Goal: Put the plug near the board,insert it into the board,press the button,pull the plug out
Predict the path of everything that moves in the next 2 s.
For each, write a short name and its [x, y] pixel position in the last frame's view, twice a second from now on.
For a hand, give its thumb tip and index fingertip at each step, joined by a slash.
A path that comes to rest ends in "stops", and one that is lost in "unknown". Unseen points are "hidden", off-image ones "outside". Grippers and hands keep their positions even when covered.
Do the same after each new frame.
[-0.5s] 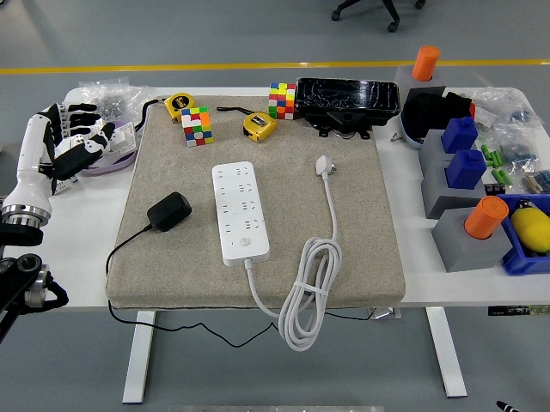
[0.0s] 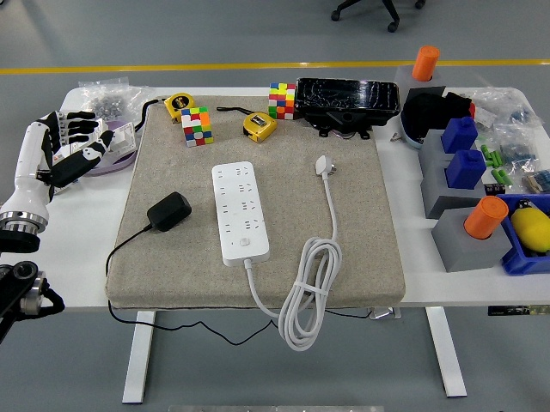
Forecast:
left robot hand: [110, 133]/[94, 115] [115, 124]/[100, 108] [122, 120]/[108, 106] [120, 116]/[107, 104] [119, 114]/[107, 102]

